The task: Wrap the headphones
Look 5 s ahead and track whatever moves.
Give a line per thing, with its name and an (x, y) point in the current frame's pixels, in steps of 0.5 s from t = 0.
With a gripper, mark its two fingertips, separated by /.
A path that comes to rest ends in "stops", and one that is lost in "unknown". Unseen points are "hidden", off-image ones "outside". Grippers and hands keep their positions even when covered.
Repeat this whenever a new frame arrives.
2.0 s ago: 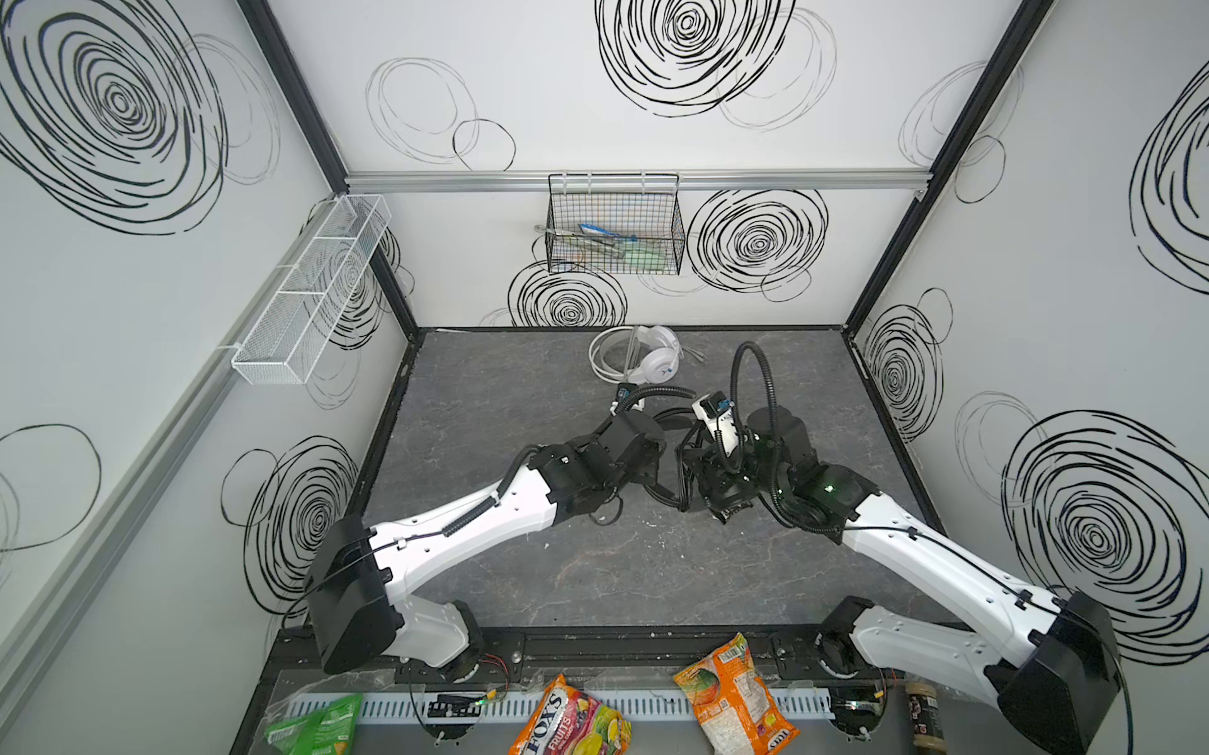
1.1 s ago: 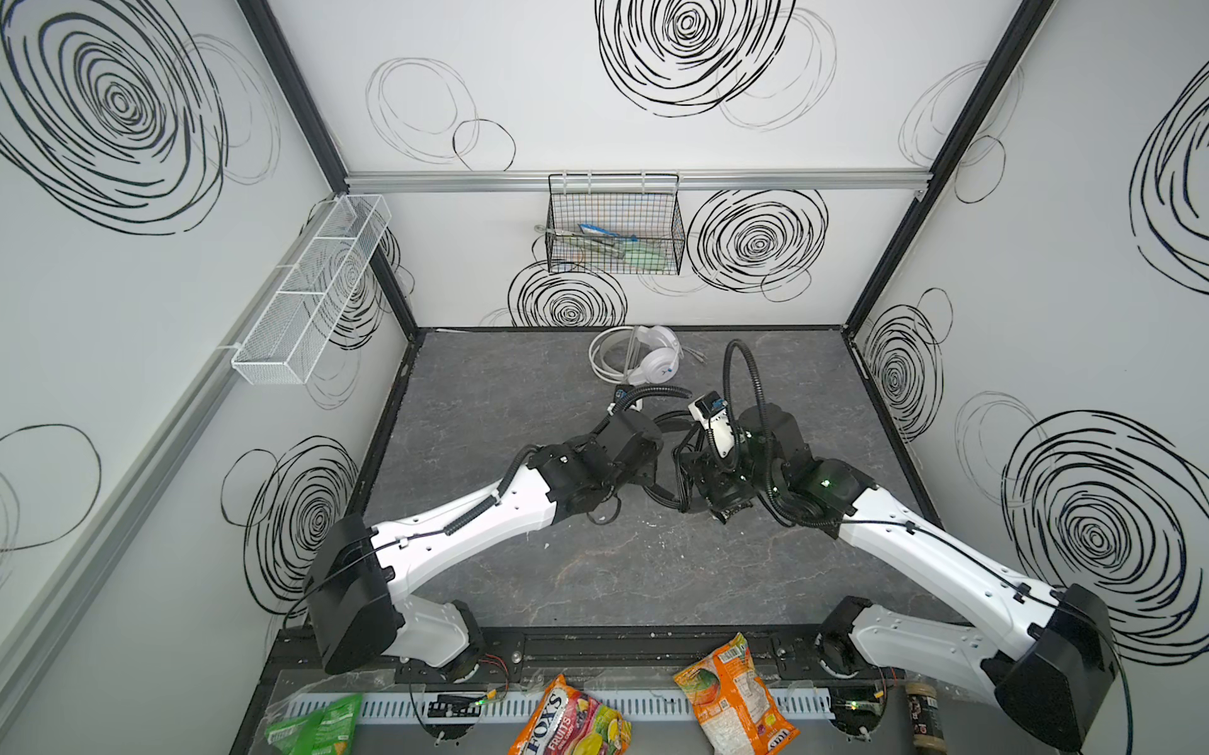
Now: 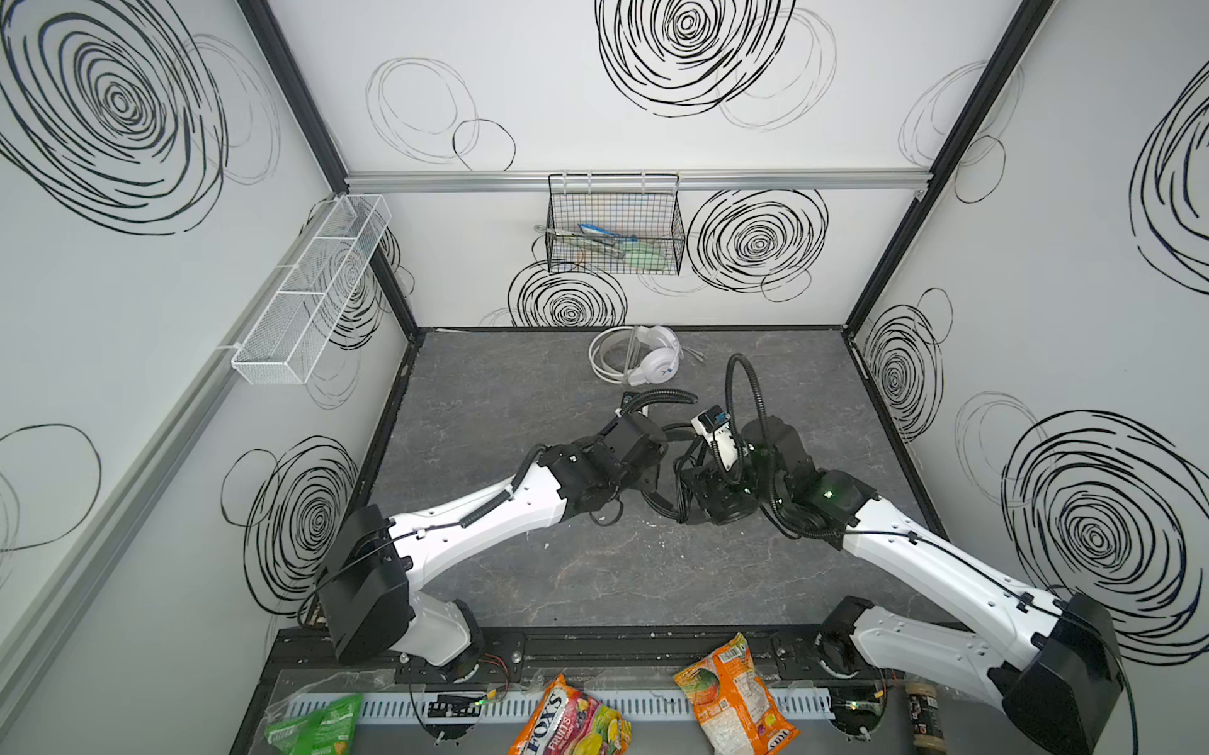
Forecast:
black headphones with cable: (693, 474) (695, 476) (695, 476) (695, 476) (695, 477) (693, 476) (684, 478) (673, 476) (664, 473) (645, 462) (622, 448)
robot's left gripper: (650, 454)/(652, 454) (651, 453)/(654, 454) (652, 454)/(654, 454) (650, 455)/(652, 455) (651, 458)/(653, 458) (648, 458)/(650, 458) (633, 459)/(635, 459) (623, 466)/(625, 466) (612, 466)/(614, 466) (586, 449)/(588, 448) (562, 452)/(564, 451)
robot's right gripper: (681, 472)/(709, 447) (684, 474)/(712, 449) (684, 478)/(714, 450) (687, 473)/(709, 453) (688, 476)/(712, 454) (687, 475)/(715, 449) (690, 475)/(720, 448) (699, 451)/(735, 422) (727, 468)/(764, 439) (703, 484)/(737, 463) (677, 538)/(709, 517)

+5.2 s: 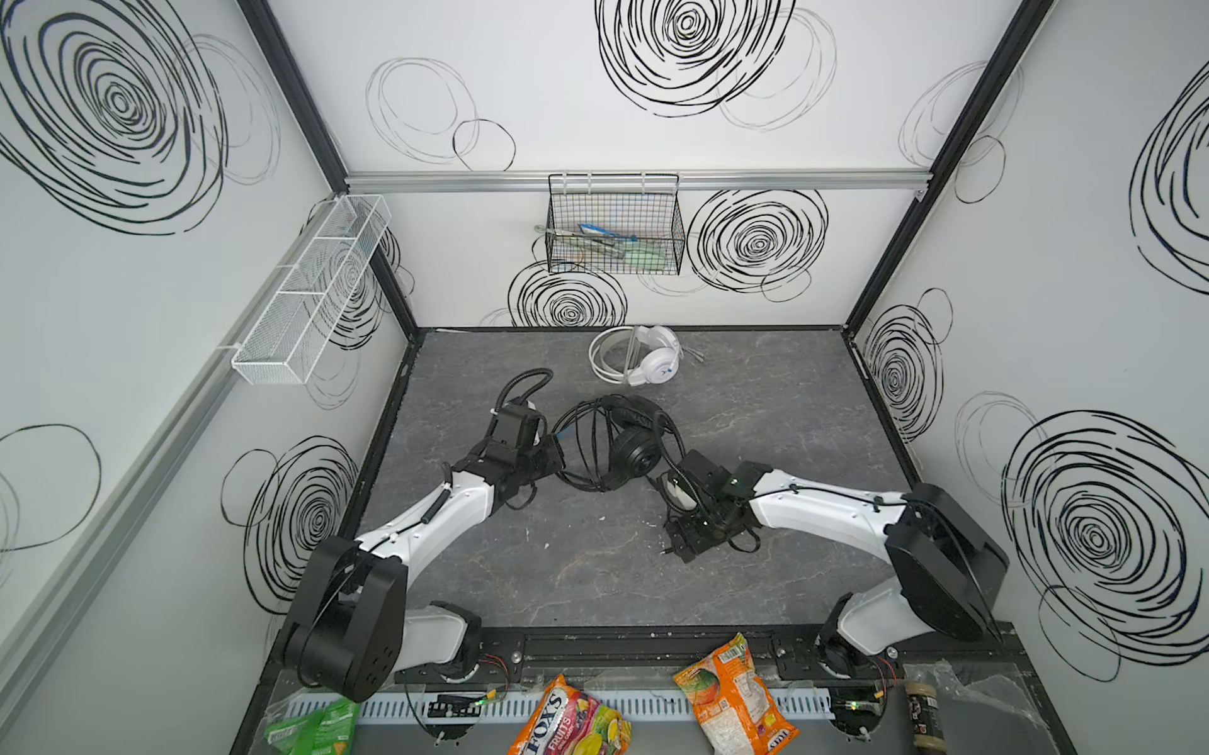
black headphones with cable: (612, 442) (604, 442) (601, 442) (603, 439) (624, 449) (636, 474) (638, 504) (644, 520) (654, 528) (674, 488) (666, 414)
robot's left gripper: (562, 450)/(564, 449) (555, 453)/(557, 452) (558, 451)/(560, 450) (559, 444)/(561, 443) (571, 435)/(573, 435) (585, 479)/(587, 479) (575, 483)/(576, 483) (597, 492)/(598, 492) (608, 489)/(609, 490) (620, 451)/(622, 451) (607, 393)/(608, 393)
robot's right gripper: (676, 549)/(709, 528) (668, 528)/(691, 513) (662, 531)/(663, 530) (638, 548)/(639, 547) (714, 502)/(715, 501) (783, 404)/(784, 404) (794, 331)/(795, 330) (790, 321)/(791, 321) (783, 320)/(784, 320) (746, 369)/(747, 369) (704, 404)/(705, 404)

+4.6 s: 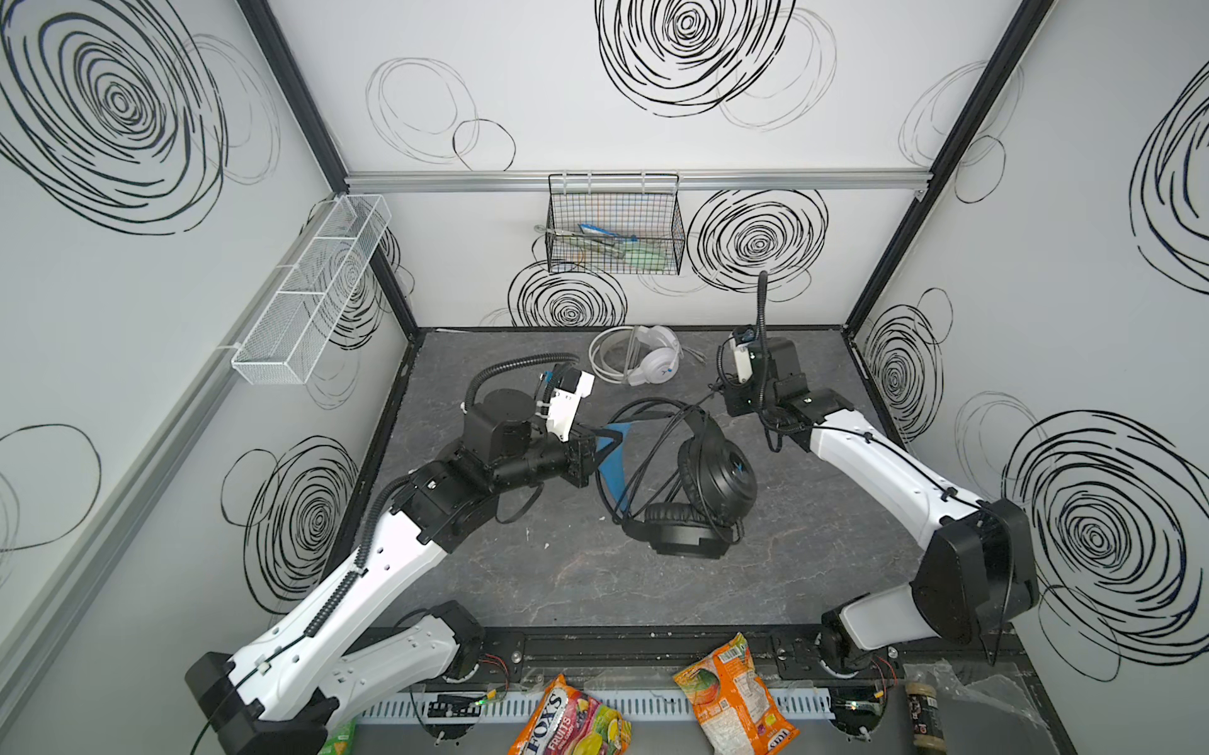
black headphones with cable: (678, 479) (663, 398) (650, 358) (635, 337) (624, 346) (625, 369) (628, 398) (637, 422) (637, 434) (638, 444) (640, 447)
robot's left gripper: (621, 439)/(623, 439) (604, 386)/(606, 386) (592, 361)/(593, 360) (578, 345)/(579, 344) (570, 355)/(571, 354) (563, 377)/(565, 376) (577, 391)/(578, 391) (585, 413)/(587, 413) (585, 423)/(586, 423) (589, 432)/(590, 432) (589, 436)/(591, 436)
robot's right gripper: (736, 377)/(737, 377) (700, 412)/(701, 412) (682, 450)/(682, 450) (660, 483)/(661, 483) (634, 519)/(635, 518) (616, 476)/(617, 475) (628, 399)/(629, 398) (656, 384)/(656, 383) (650, 394)/(651, 393) (641, 436)/(642, 435) (656, 436)/(657, 436)

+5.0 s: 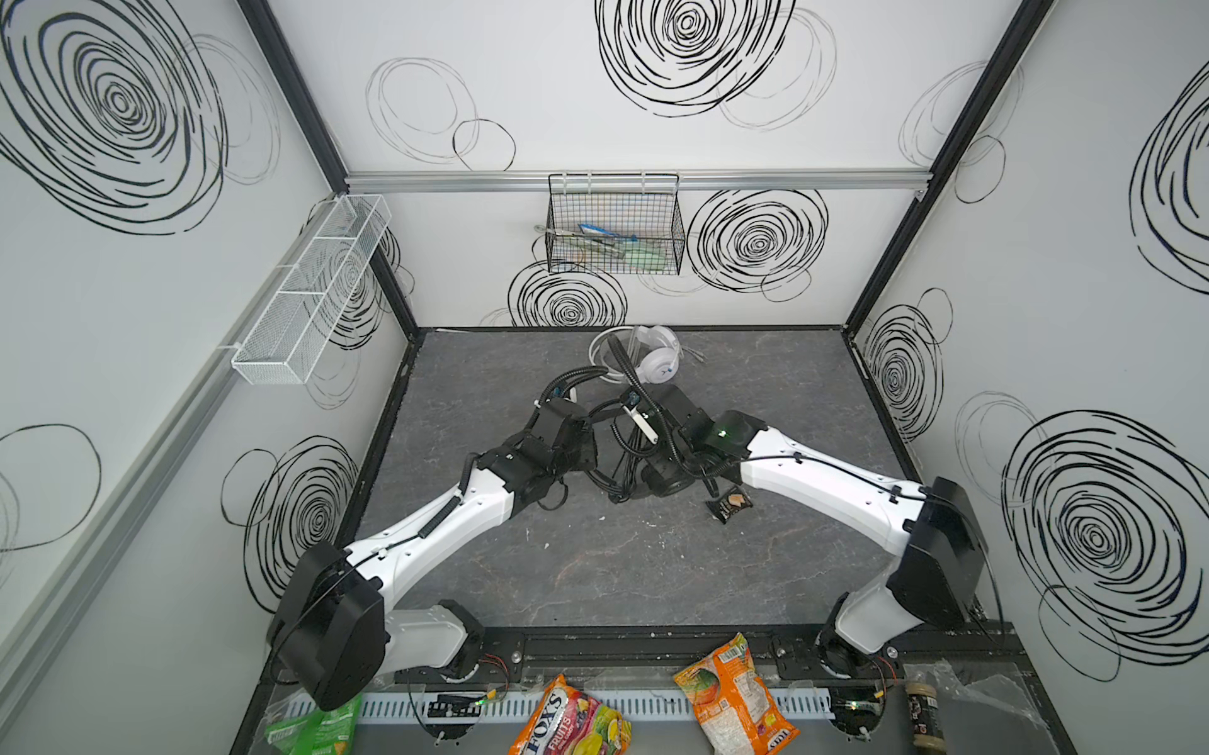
black headphones with cable: (640, 447) (638, 449) (640, 450) (642, 451) (641, 451) (638, 451) (606, 436) (614, 441) (629, 442) stops
robot's left gripper: (589, 436)/(591, 436) (583, 445)/(585, 445) (594, 440)/(596, 440) (597, 441)/(598, 441) (597, 441)/(598, 440) (591, 444)/(592, 444) (558, 429)/(559, 428) (559, 429)/(560, 429) (591, 430)/(593, 429) (582, 427)/(607, 422) (545, 420)/(583, 413)
robot's right gripper: (656, 436)/(657, 436) (648, 438)/(649, 437) (644, 438)/(662, 422) (640, 447)/(663, 426) (637, 448)/(666, 421) (641, 438)/(682, 404) (669, 402)/(718, 373) (683, 395)/(732, 368) (685, 396)/(734, 370) (689, 393)/(739, 368) (742, 407)/(794, 402)

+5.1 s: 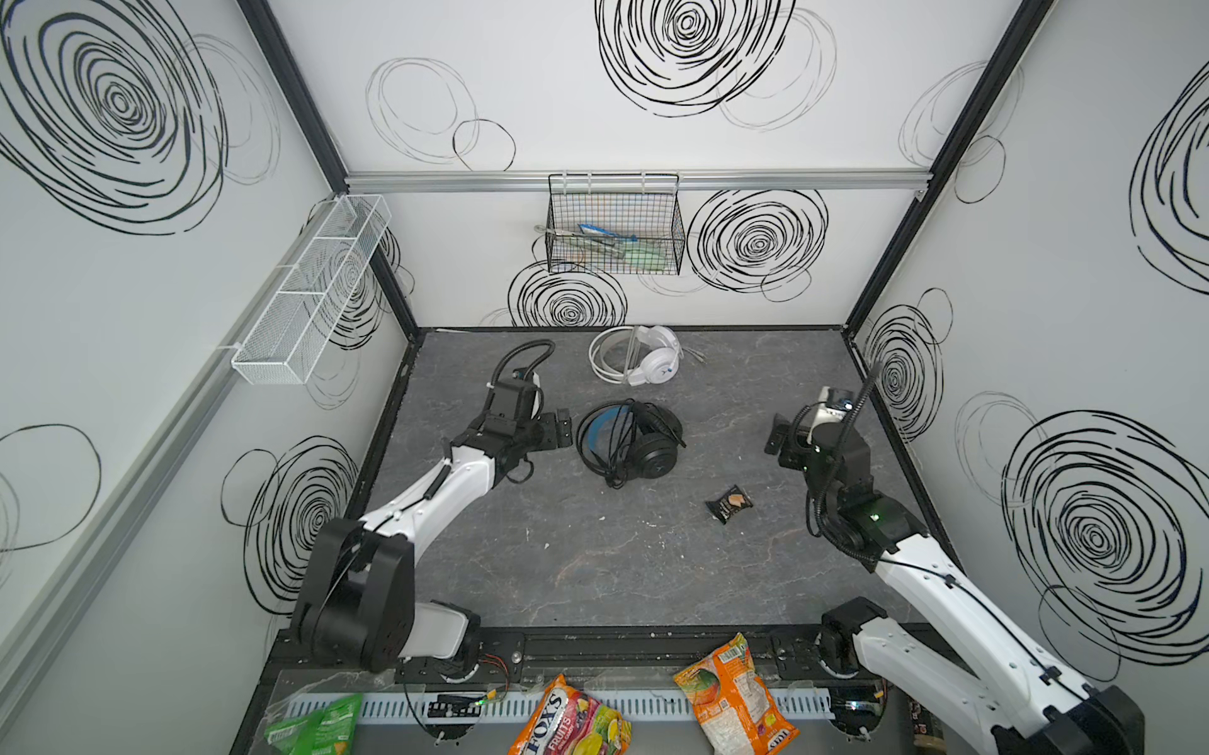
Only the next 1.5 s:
robot's left gripper: (533, 423)/(574, 418) (468, 437)/(515, 428) (456, 437)/(501, 428) (463, 431)/(509, 425)
robot's right gripper: (773, 413)/(825, 421) (800, 426)/(846, 441) (788, 425)/(833, 432) (791, 426)/(837, 434)

